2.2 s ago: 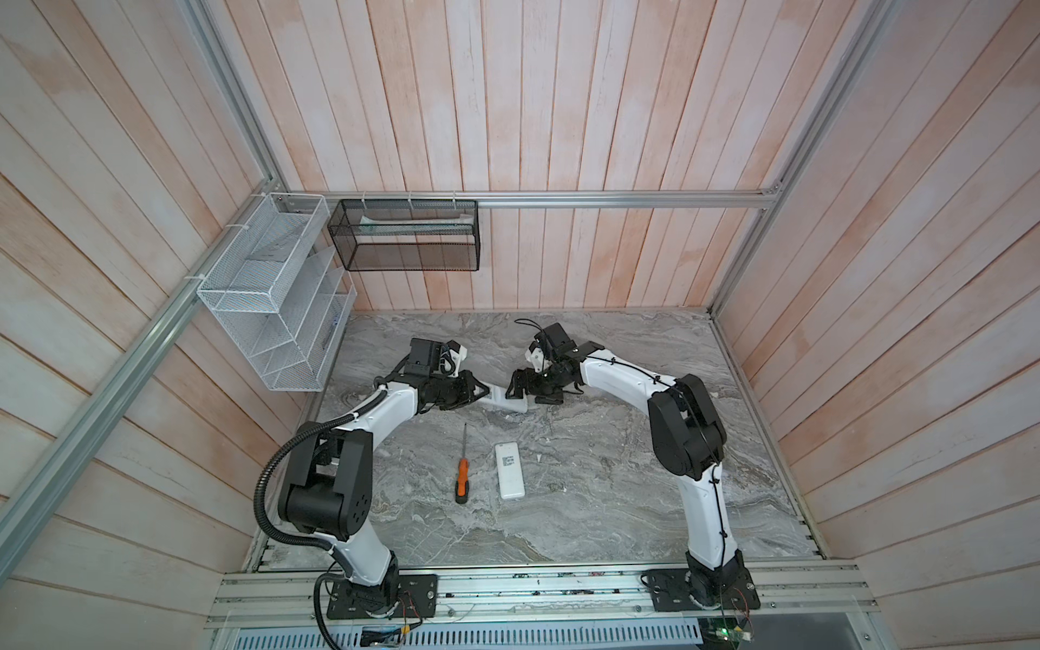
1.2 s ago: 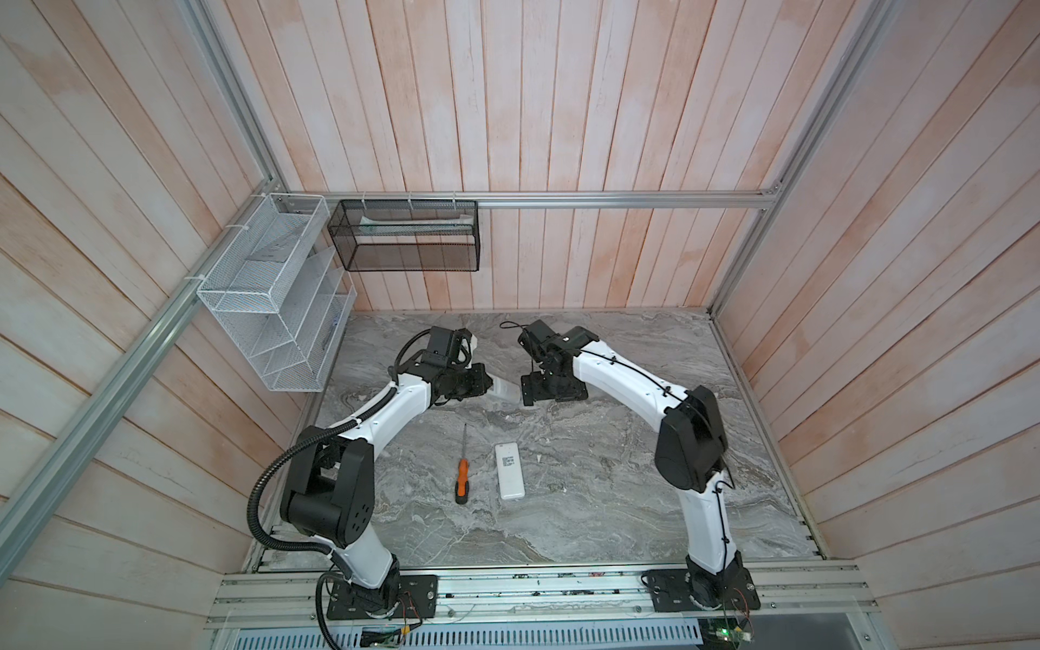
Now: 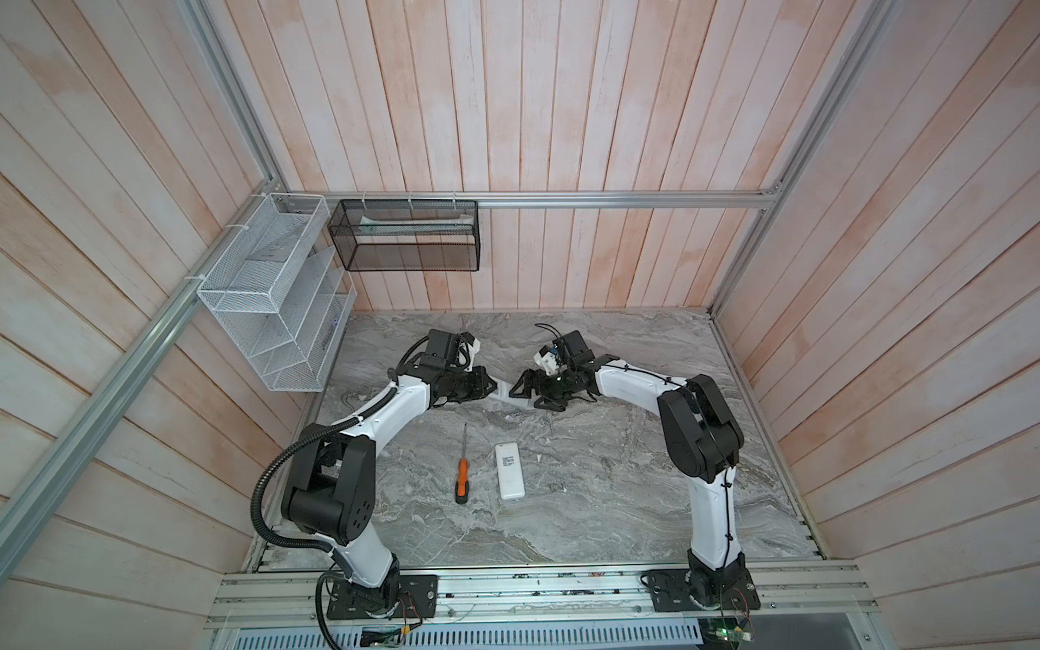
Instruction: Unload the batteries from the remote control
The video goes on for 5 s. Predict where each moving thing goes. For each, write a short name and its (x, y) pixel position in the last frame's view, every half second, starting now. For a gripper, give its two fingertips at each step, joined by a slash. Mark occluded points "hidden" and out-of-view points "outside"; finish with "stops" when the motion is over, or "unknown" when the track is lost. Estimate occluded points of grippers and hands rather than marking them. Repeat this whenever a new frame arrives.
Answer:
white remote control: (509, 393) (509, 393) (509, 393) (508, 392) (502, 387) (504, 391) (518, 405) (523, 422) stops
small white battery cover: (522, 398) (522, 398) (522, 398) (521, 397) (513, 392) (516, 396) (534, 411) (543, 430) stops
robot's left gripper: (490, 389)/(495, 388) (491, 389)/(496, 388) (490, 389)/(495, 388) (490, 389)/(495, 388) (484, 384)/(490, 383) (485, 385)/(490, 383) (503, 403)/(508, 402) (505, 415)/(509, 413) stops
robot's right gripper: (509, 395)/(532, 405) (510, 394)/(532, 405) (510, 392)/(530, 403) (510, 391)/(530, 401) (504, 385)/(531, 384) (531, 382)/(563, 378) (529, 391)/(555, 400) (528, 411)/(556, 420) (527, 425)/(555, 434) stops

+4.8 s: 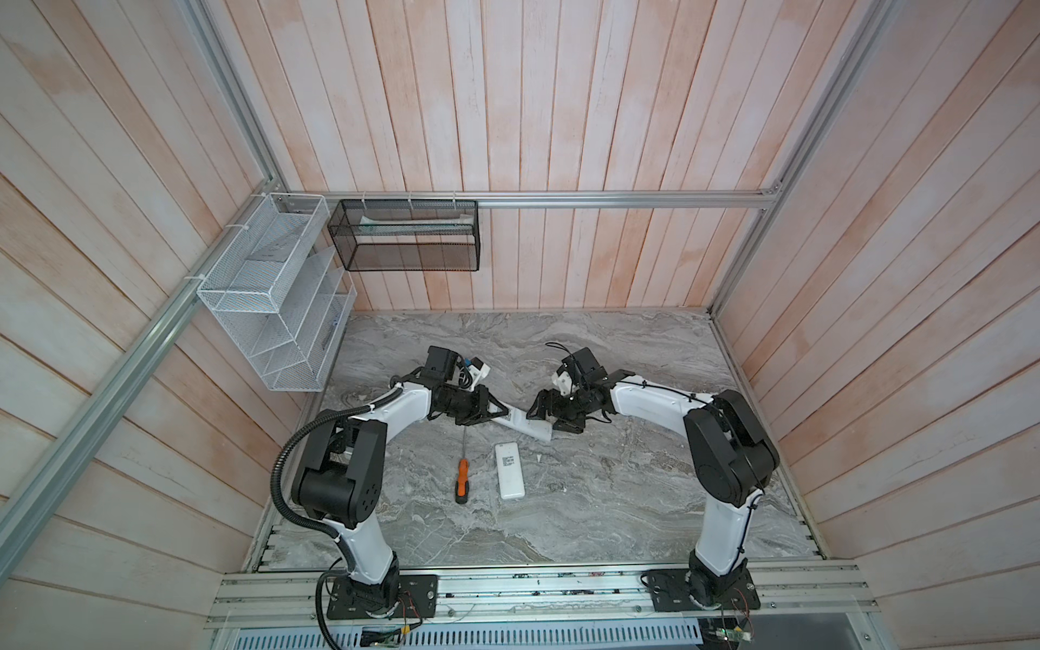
white remote control: (520, 422) (520, 422) (520, 422) (520, 422) (520, 422) (517, 419) (502, 406) (496, 400) (501, 404) (509, 409) (510, 420)
small white battery cover: (540, 431) (539, 431) (538, 431) (538, 431) (538, 431) (535, 427) (534, 417) (531, 409) (533, 408) (540, 406) (542, 405)
robot's left gripper: (503, 415)/(506, 413) (502, 416)/(506, 414) (502, 416)/(505, 414) (500, 416)/(504, 414) (499, 416)/(503, 413) (497, 412)/(501, 410) (495, 406)/(500, 405) (482, 395)/(487, 394) (483, 401)/(487, 399) (491, 404)/(494, 402) (486, 428)/(496, 420)
robot's right gripper: (527, 417)/(552, 427) (525, 418)/(550, 428) (526, 419)/(549, 428) (525, 421)/(549, 430) (524, 422)/(548, 431) (522, 419)/(550, 426) (538, 420)/(570, 425) (548, 412)/(579, 423) (545, 393)/(570, 406) (548, 391)/(572, 403) (552, 400)/(577, 412)

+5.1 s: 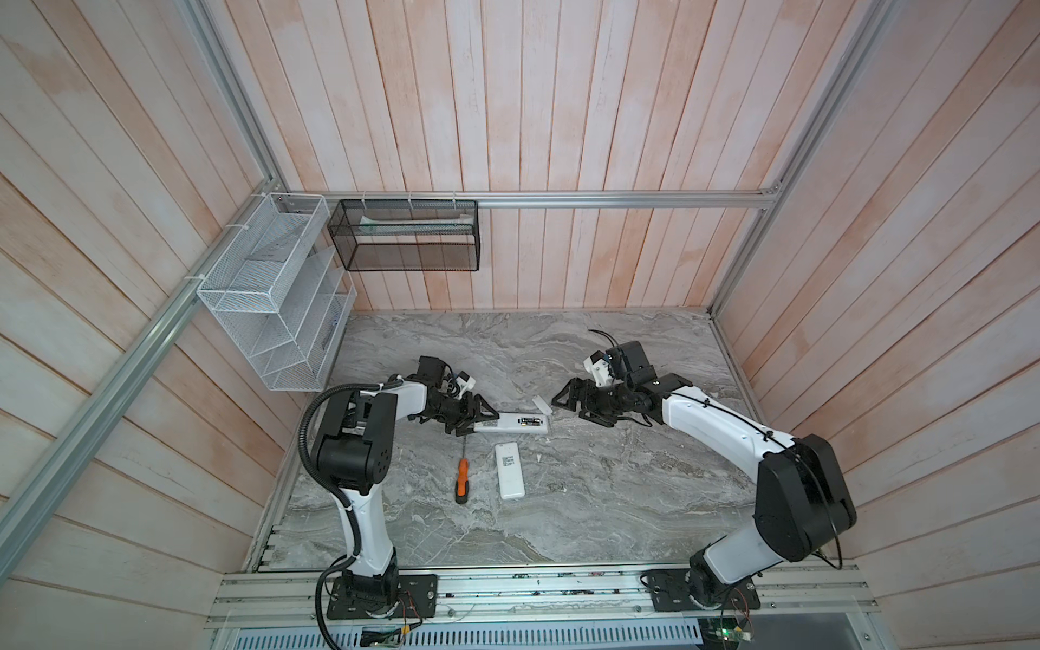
orange-handled screwdriver: (463, 466) (463, 466) (463, 466) (463, 466) (462, 467) (461, 468) (463, 468) (481, 450) (513, 408) (533, 408) (526, 416)
robot's left gripper: (486, 428)/(499, 417) (473, 425)/(498, 409) (425, 450)/(458, 429) (404, 470)/(436, 443) (397, 468)/(429, 440) (398, 471)/(429, 441) (400, 474)/(431, 445) (410, 469)/(439, 442) (459, 429)/(478, 409) (496, 391)/(500, 377) (505, 376)/(507, 366)
robot's right gripper: (553, 402)/(578, 414) (553, 401)/(579, 412) (504, 427)/(532, 428) (445, 463)/(471, 455) (458, 475)/(480, 467) (454, 480)/(473, 473) (459, 482)/(469, 478) (478, 463)/(484, 462) (514, 417)/(518, 417) (535, 418)/(534, 419) (529, 426)/(527, 427)

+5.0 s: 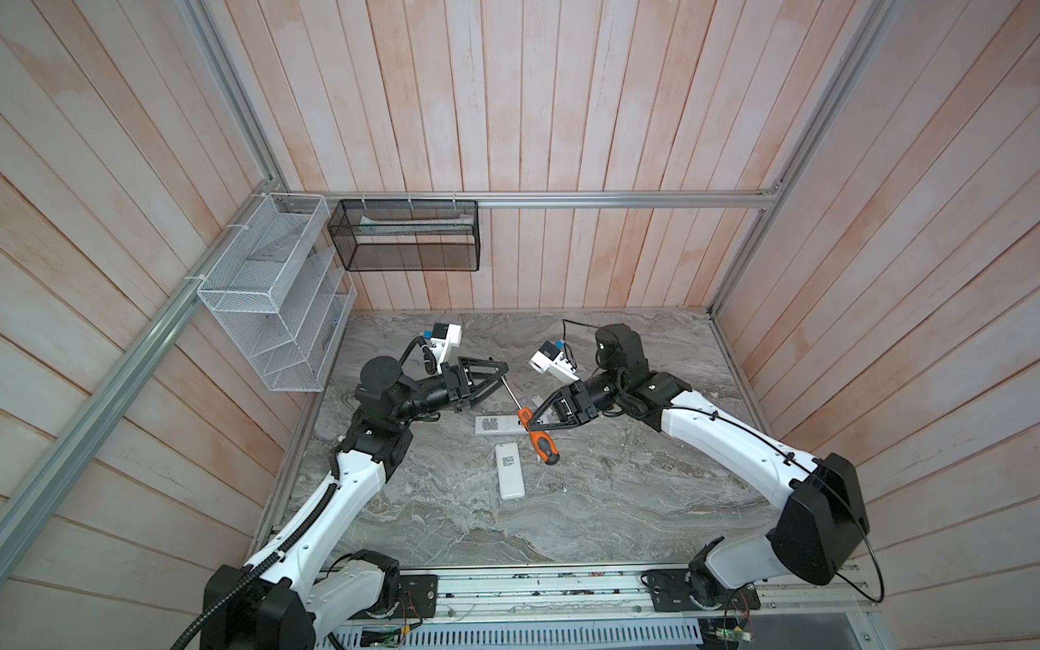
orange-handled screwdriver: (526, 416) (525, 414) (525, 414) (523, 396) (513, 380) (506, 376) (505, 373) (505, 371) (505, 372) (544, 371) (579, 390)
robot's left gripper: (505, 377)/(507, 367) (506, 369)/(507, 365) (506, 369)/(506, 368) (495, 357)/(495, 355) (474, 354)/(474, 352) (466, 356)/(466, 354) (466, 353)/(466, 351) (466, 351)/(466, 350) (465, 353)/(465, 351) (459, 377)/(465, 356) (476, 417)/(497, 405)
robot's right gripper: (529, 426)/(527, 427) (528, 426)/(526, 427) (529, 423)/(525, 425) (544, 375)/(557, 381) (547, 366)/(562, 376) (518, 371)/(531, 379) (514, 377)/(524, 383) (508, 377)/(515, 381) (511, 376)/(516, 379) (543, 375)/(549, 378) (585, 395)/(592, 398)

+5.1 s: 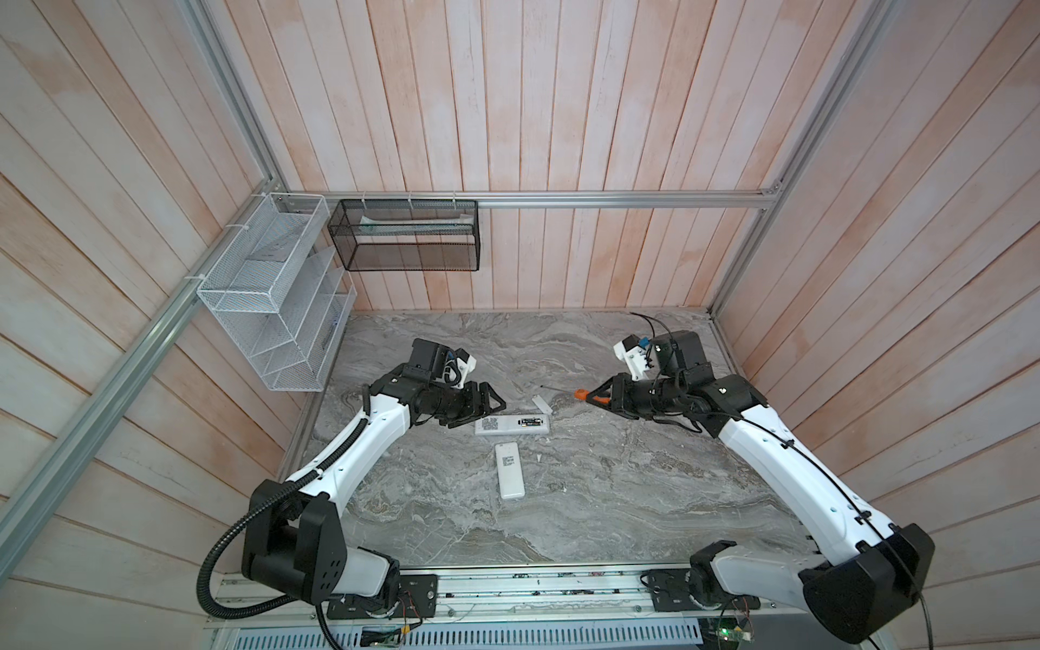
white remote control: (512, 424) (512, 424) (512, 424) (512, 424) (512, 424) (512, 424) (512, 423) (513, 427) (517, 438) (522, 450) (518, 461)
orange-handled screwdriver: (587, 396) (592, 402) (591, 403) (590, 406) (587, 406) (585, 406) (585, 407) (586, 406) (587, 403) (588, 404) (595, 430)
robot's left gripper: (481, 415)/(505, 406) (491, 396)/(517, 418) (486, 407)/(498, 443) (482, 409)/(489, 442) (482, 411)/(489, 441) (483, 409)/(490, 438) (487, 415)/(491, 436) (490, 421)/(492, 439) (488, 425)/(491, 443) (496, 434)/(499, 453) (490, 454)/(491, 475)
robot's right gripper: (588, 398)/(595, 401) (594, 405)/(602, 408) (590, 403)/(598, 406) (592, 408)/(599, 412) (590, 407)/(598, 411) (586, 408)/(593, 412) (586, 408)/(593, 412) (587, 406)/(594, 410) (588, 405)/(596, 408) (590, 404)/(597, 407) (600, 433)/(608, 435)

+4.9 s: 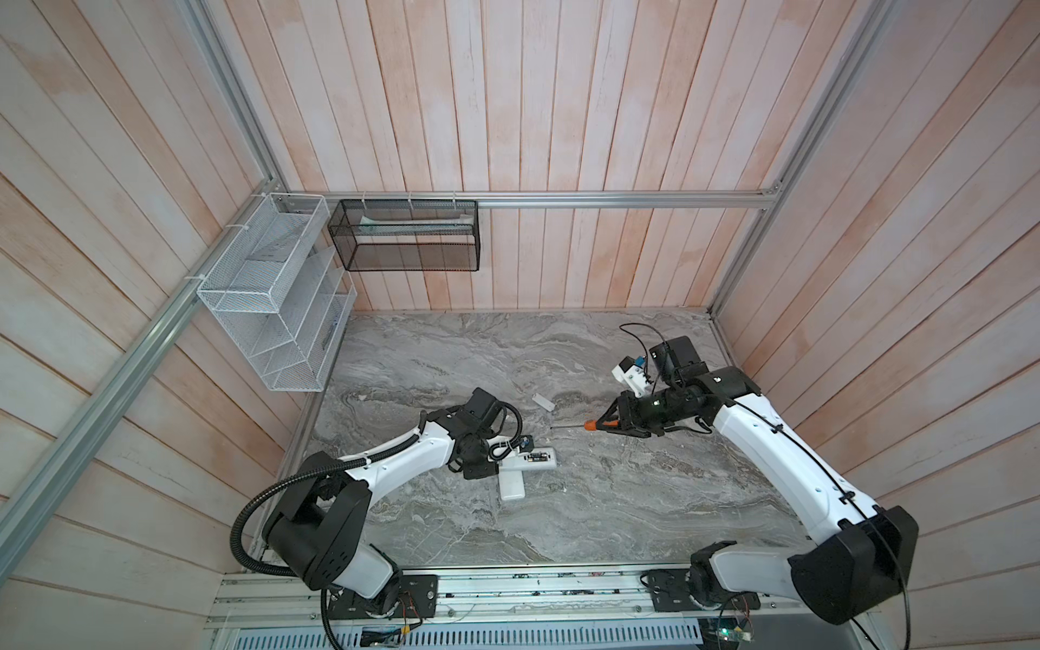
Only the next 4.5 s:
orange-handled screwdriver: (595, 424) (596, 452) (588, 448) (586, 454) stops
robot's right gripper: (598, 426)/(606, 428) (599, 452)/(607, 453) (589, 451)/(597, 449) (586, 457)/(594, 453) (585, 459)/(593, 456) stops

